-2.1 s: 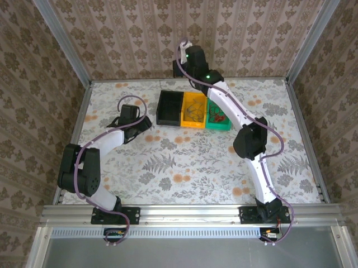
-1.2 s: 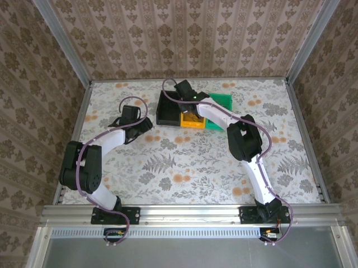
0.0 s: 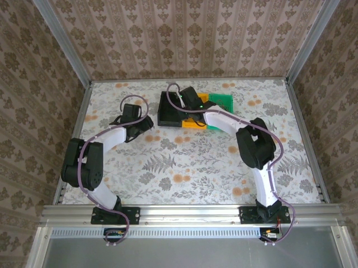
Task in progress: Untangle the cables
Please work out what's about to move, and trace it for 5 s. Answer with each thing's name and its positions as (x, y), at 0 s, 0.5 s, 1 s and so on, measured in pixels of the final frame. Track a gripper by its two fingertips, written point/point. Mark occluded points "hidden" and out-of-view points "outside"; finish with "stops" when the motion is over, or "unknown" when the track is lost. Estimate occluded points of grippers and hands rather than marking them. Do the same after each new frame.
thin black cable: hidden (171, 106) (171, 96) (171, 88) hidden hidden hidden (171, 121) (171, 129) stops
robot's left gripper: (139, 128)/(149, 123) (141, 129)/(150, 124) (141, 129)/(150, 123) (141, 128)/(150, 123) (142, 128)/(152, 123) (142, 129)/(152, 123) (142, 128)/(152, 123) (142, 127)/(152, 122) (140, 127)/(150, 122) (161, 132)/(169, 131) (165, 130)/(171, 130)
robot's right gripper: (183, 109)/(183, 109) (179, 98)/(179, 98) (175, 63)/(175, 63) (188, 85)/(188, 85) (188, 99)/(188, 99) (174, 99)/(174, 99) (170, 106)/(174, 103) (167, 86)/(177, 81) (200, 93)/(212, 92) (202, 115)/(212, 115) (204, 114)/(214, 114)

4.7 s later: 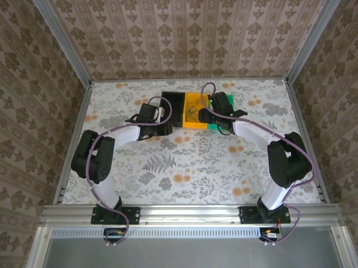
thin black cable: (171, 129) (171, 129) (171, 129) (171, 114) hidden hidden (169, 129) (169, 129) (169, 129) (169, 129) (170, 119)
robot's left gripper: (162, 130)/(170, 129) (167, 130)/(172, 130) (166, 130)/(166, 130) (168, 100)/(168, 100) (170, 108)/(170, 108) (169, 110)/(176, 110) (162, 90)/(173, 89) (148, 109)/(159, 107) (159, 131)/(167, 130) (163, 132)/(164, 132) (165, 115)/(165, 115)
robot's right gripper: (202, 114)/(213, 114) (206, 115)/(216, 115) (208, 116)/(218, 116) (208, 116)/(218, 117) (210, 119)/(220, 119) (211, 119)/(221, 119) (212, 117)/(223, 118) (210, 118)/(220, 119) stops

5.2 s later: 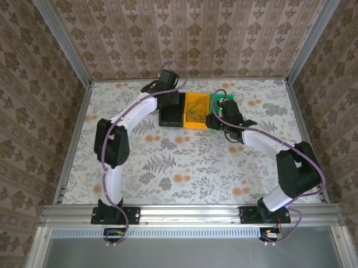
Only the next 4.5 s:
robot's left gripper: (169, 97)/(170, 97) (169, 108)/(169, 108) (170, 113)/(170, 113) (170, 114)/(170, 114) (173, 104)/(176, 103) (161, 92)/(172, 91) (95, 131)/(116, 125) (97, 135)/(116, 130) (97, 128)/(117, 124) (103, 129)/(123, 127)
robot's right gripper: (209, 119)/(219, 119) (212, 120)/(222, 121) (212, 122)/(222, 122) (213, 122)/(223, 123) (213, 122)/(223, 123) (220, 119)/(231, 120) (239, 122)/(255, 123) (243, 125)/(262, 126) (239, 123)/(259, 123) (239, 122)/(259, 122)

